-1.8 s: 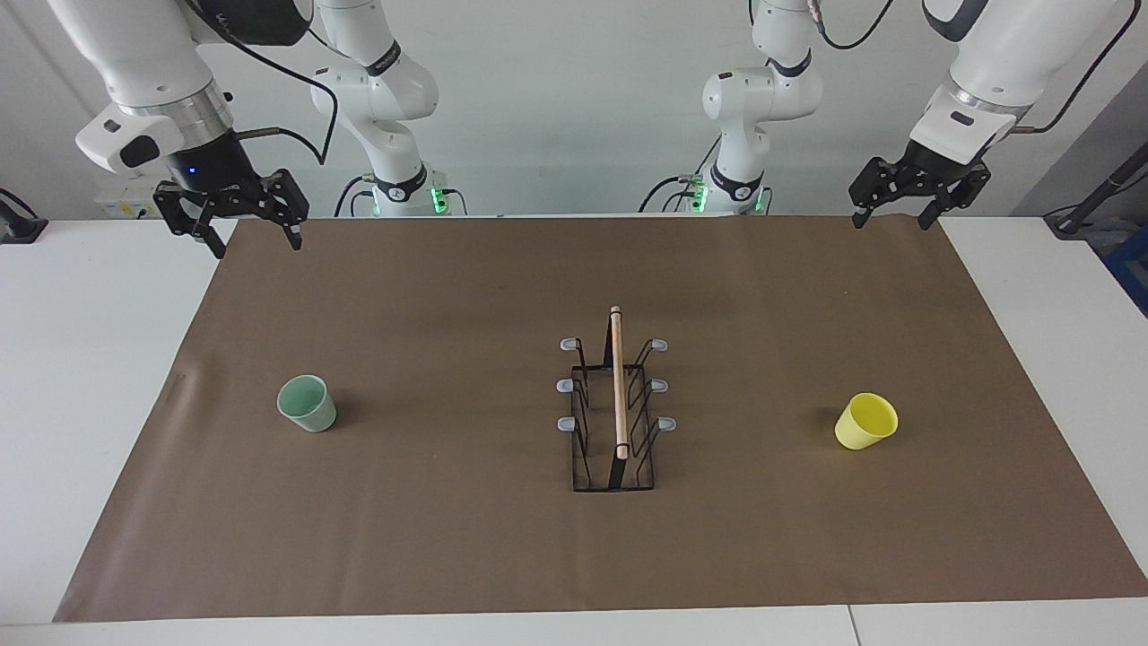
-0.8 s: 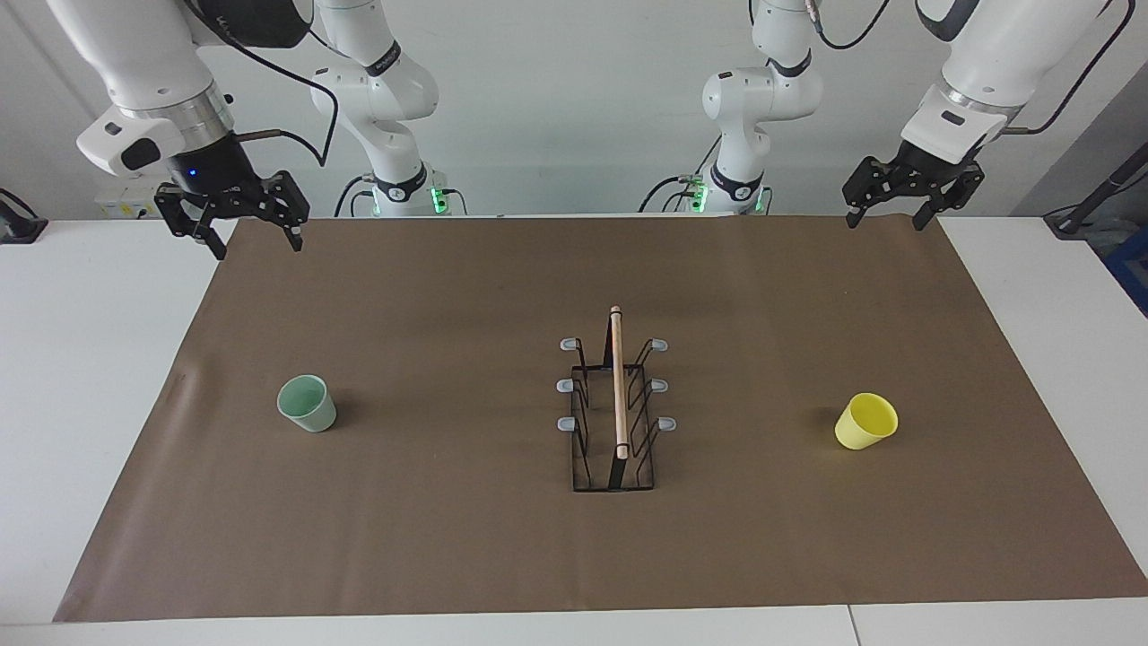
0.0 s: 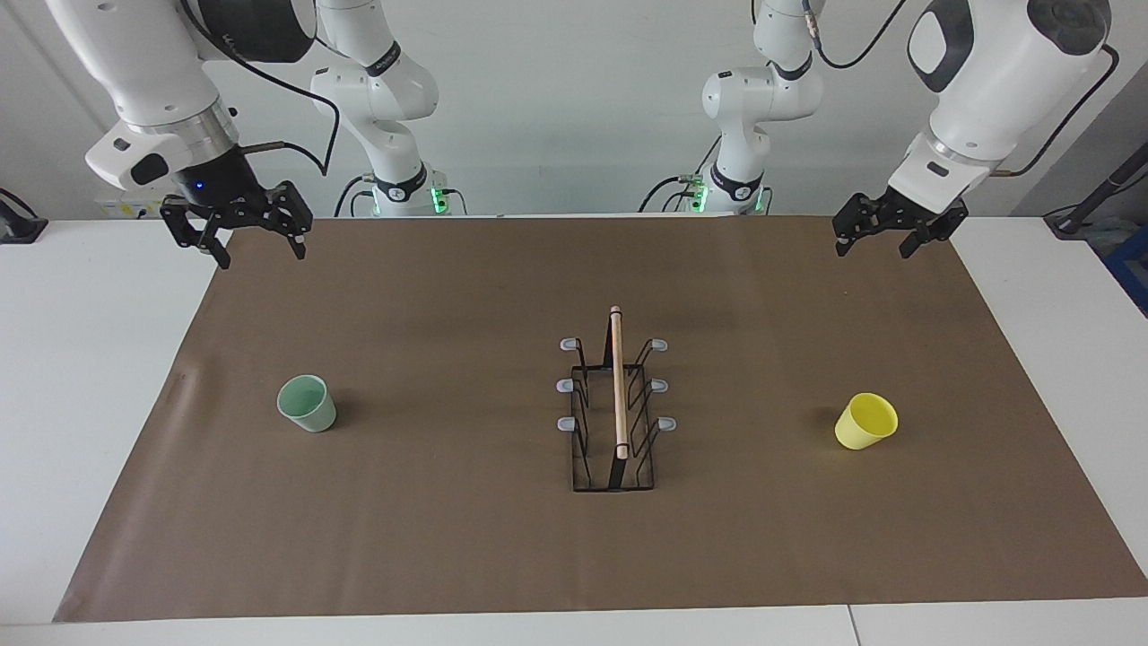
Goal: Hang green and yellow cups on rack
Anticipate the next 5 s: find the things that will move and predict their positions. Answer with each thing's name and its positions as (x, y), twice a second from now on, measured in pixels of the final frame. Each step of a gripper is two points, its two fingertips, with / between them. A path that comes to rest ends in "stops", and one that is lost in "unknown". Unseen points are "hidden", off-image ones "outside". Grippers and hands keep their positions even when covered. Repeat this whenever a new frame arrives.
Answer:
robot's left gripper: (844, 248)/(904, 250) (868, 321)/(917, 308) (901, 370)/(916, 335) (942, 397)/(926, 352) (967, 414)/(931, 370) (947, 424)/(905, 383) (918, 419)/(876, 382) (904, 430)/(860, 395) (898, 440)/(853, 405) (893, 445)/(848, 409) (889, 448)/(843, 413)
robot's right gripper: (229, 263)/(298, 255) (245, 296)/(315, 283) (219, 311)/(271, 276) (268, 340)/(281, 295) (341, 394)/(327, 349) (375, 407)/(356, 366) (358, 416)/(345, 378) (329, 425)/(318, 388) (302, 433)/(292, 397) (290, 435)/(280, 410) (299, 439)/(290, 416)

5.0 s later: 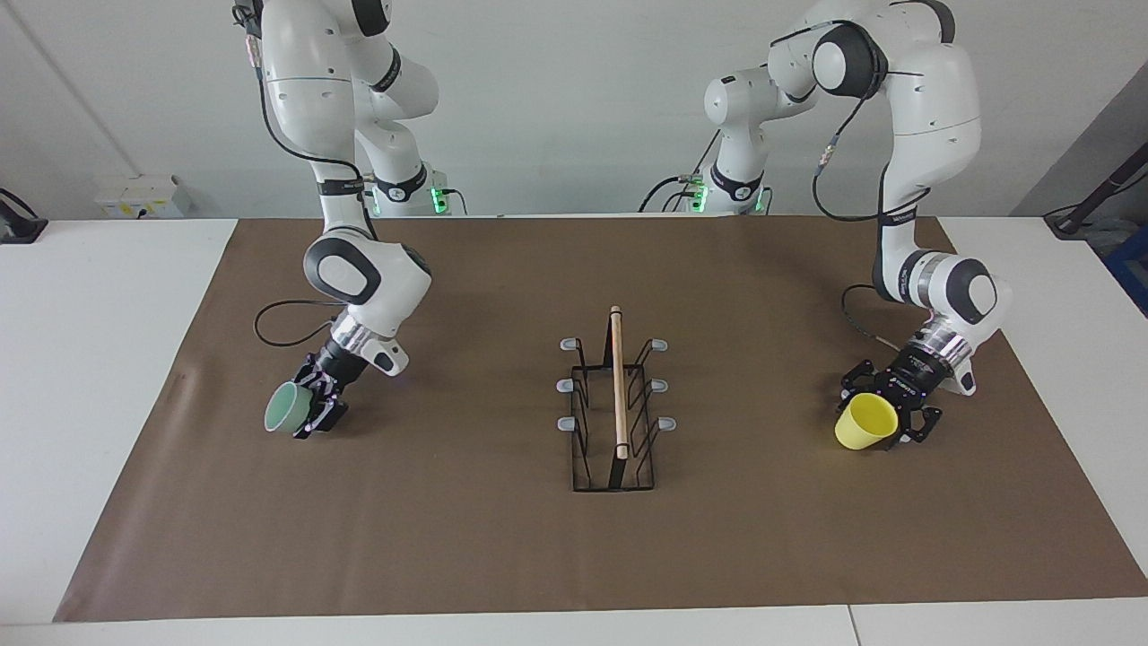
green cup: (292, 407) (279, 407) (287, 399) (307, 391) (327, 383) (346, 374) (378, 361) (421, 344) (444, 331) (485, 328) (532, 328)
yellow cup: (865, 422) (865, 422) (865, 422) (886, 414) (908, 406) (925, 400) (944, 386) (979, 361) (1010, 351) (1030, 346) (1045, 343)
robot's left gripper: (889, 448)/(844, 413) (886, 450)/(840, 415) (877, 450)/(840, 423) (878, 448)/(844, 424) (904, 435)/(874, 409) (937, 427)/(915, 400) (949, 416)/(945, 388) (988, 388)/(994, 359) (1008, 381)/(1021, 349) (1034, 374)/(1046, 340) (1057, 367)/(1070, 331)
robot's right gripper: (298, 438)/(289, 415) (281, 436)/(273, 415) (289, 425)/(283, 407) (312, 426)/(309, 408) (323, 420)/(320, 395) (350, 401)/(355, 373) (388, 388)/(401, 359) (424, 373)/(441, 342) (447, 364)/(464, 331) (488, 361)/(508, 327) (555, 358)/(579, 327)

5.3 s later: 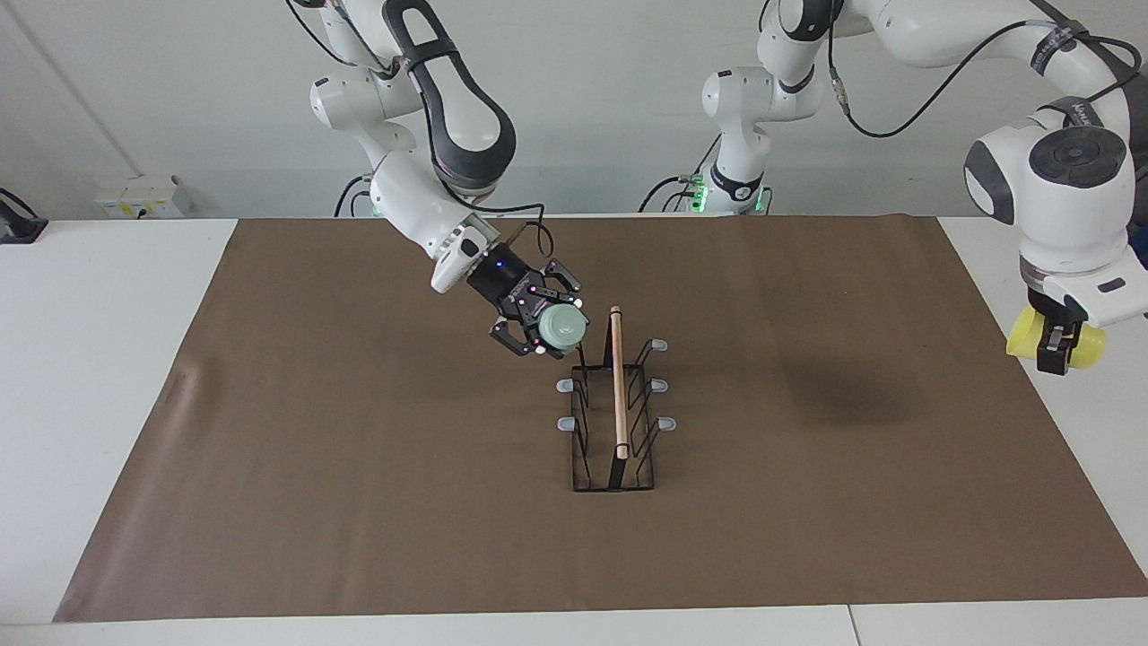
green cup: (560, 327) (579, 334) (572, 337) (570, 341) (576, 355) stops
yellow cup: (1053, 341) (1056, 341) (1010, 344) (970, 335) (914, 329) (887, 322) (854, 315) (823, 304) (792, 307) (744, 317) (708, 313)
robot's left gripper: (1068, 364)/(1080, 326) (1064, 367)/(1078, 329) (1028, 373)/(1036, 332) (964, 357)/(969, 316) (919, 353)/(917, 315) (890, 343)/(890, 306) (859, 339)/(861, 304) (835, 331)/(839, 297) (804, 332)/(806, 299) (760, 340)/(764, 306) (718, 334)/(727, 302)
robot's right gripper: (569, 360)/(593, 331) (582, 363)/(604, 335) (575, 366)/(598, 340) (572, 371)/(595, 346) (559, 374)/(592, 339) (553, 373)/(587, 340) (537, 371)/(573, 340) (498, 378)/(533, 351) (440, 406)/(468, 382) (413, 420)/(423, 397) (370, 416)/(360, 393)

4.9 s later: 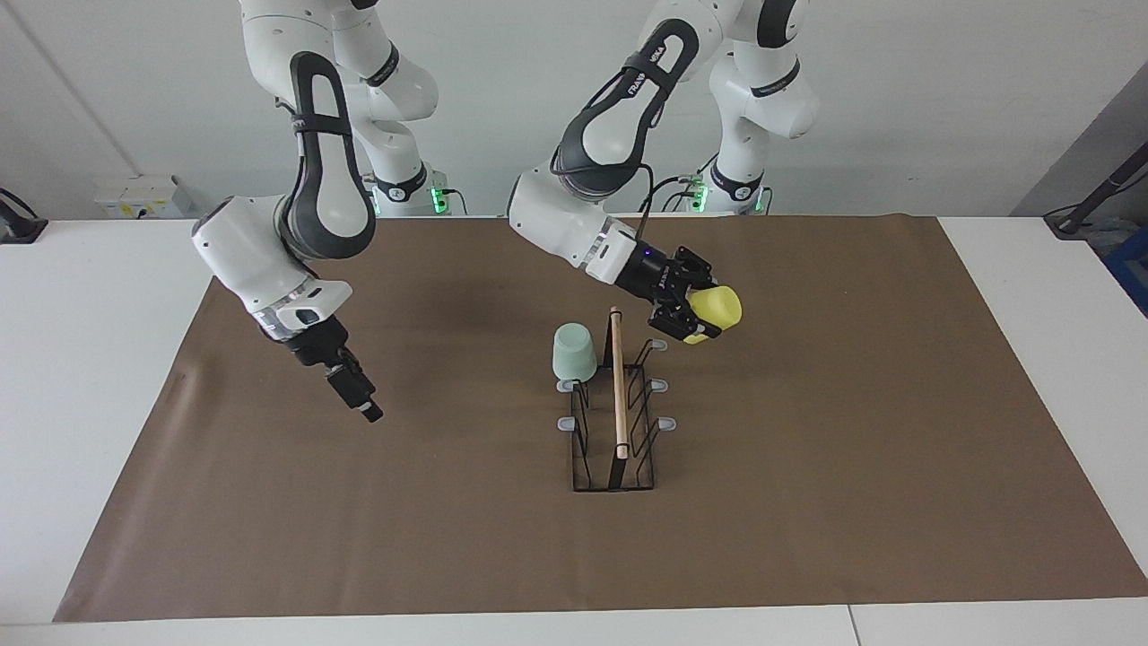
yellow cup: (710, 312) (699, 318) (688, 330) (679, 330) (672, 328) (665, 327) (652, 355) stops
robot's left gripper: (723, 334)/(731, 302) (710, 346)/(720, 314) (698, 353)/(709, 322) (684, 351)/(697, 321) (672, 347)/(686, 318) (671, 347)/(684, 318) (665, 349)/(683, 310) (716, 362)/(725, 320) (801, 360)/(803, 313) (860, 386)/(863, 336) (898, 405)/(914, 360)
robot's right gripper: (379, 417)/(373, 395) (336, 407)/(328, 371) (324, 372)/(338, 326) (302, 327)/(349, 285) (293, 315)/(349, 284) (267, 298)/(330, 274) (286, 286)/(350, 274) (295, 280)/(359, 272) stops

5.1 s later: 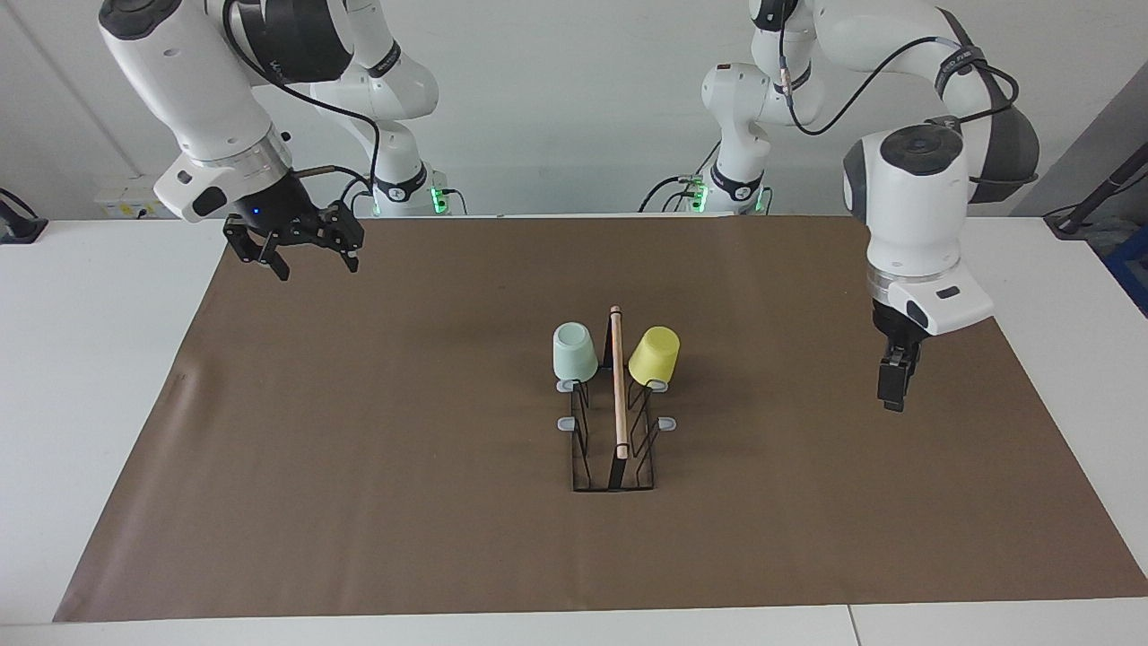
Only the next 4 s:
robot's left gripper: (901, 404)/(923, 363) (882, 366)/(931, 350) (849, 255)/(908, 249) (846, 230)/(904, 224) (852, 218)/(912, 216) (857, 217)/(918, 219) (862, 219)/(922, 220) (860, 226)/(920, 227) (861, 228)/(921, 229)

